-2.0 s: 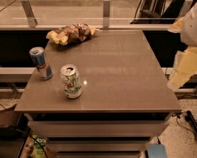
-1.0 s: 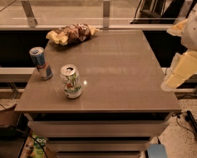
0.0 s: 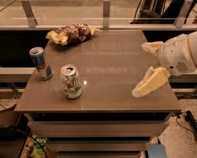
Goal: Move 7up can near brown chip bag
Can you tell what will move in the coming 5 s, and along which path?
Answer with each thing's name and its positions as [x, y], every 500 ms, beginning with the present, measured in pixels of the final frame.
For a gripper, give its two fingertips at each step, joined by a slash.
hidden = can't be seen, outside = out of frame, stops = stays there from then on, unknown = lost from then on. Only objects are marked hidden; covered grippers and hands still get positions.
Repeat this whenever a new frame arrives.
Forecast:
white gripper with yellow fingers: [135, 94]/[143, 46] [125, 95]/[132, 50] [119, 96]/[125, 53] [117, 95]/[123, 52] [113, 92]/[117, 50] [106, 94]/[108, 53] [99, 98]/[100, 58] [92, 103]/[92, 61] [85, 105]/[87, 62] [77, 105]/[82, 64] [70, 98]/[76, 65]

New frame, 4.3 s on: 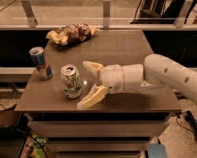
white and green 7up can: [71, 81] [71, 82] [70, 83] [70, 83] [69, 82] [69, 82] [71, 74] [75, 62] [78, 51] [80, 42] [80, 36]
white gripper with yellow fingers: [79, 107]/[84, 63] [72, 100]/[78, 65] [65, 94]/[73, 66] [60, 89]/[69, 67] [60, 87]/[68, 67] [59, 85]/[68, 66] [61, 76]/[70, 58] [65, 63]/[74, 47] [67, 50]/[77, 36] [70, 41]/[80, 28] [71, 35]/[81, 24]

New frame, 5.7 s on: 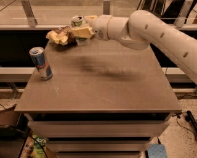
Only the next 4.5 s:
white and green 7up can: [81, 31] [82, 31] [85, 33] [87, 35] [88, 35] [89, 36] [91, 37] stops
white gripper with yellow fingers: [72, 30]/[81, 18] [74, 30]/[82, 19] [77, 31]/[86, 22] [79, 33]/[88, 24] [80, 32]/[89, 24] [81, 33]/[91, 26] [83, 34]/[93, 27] stops

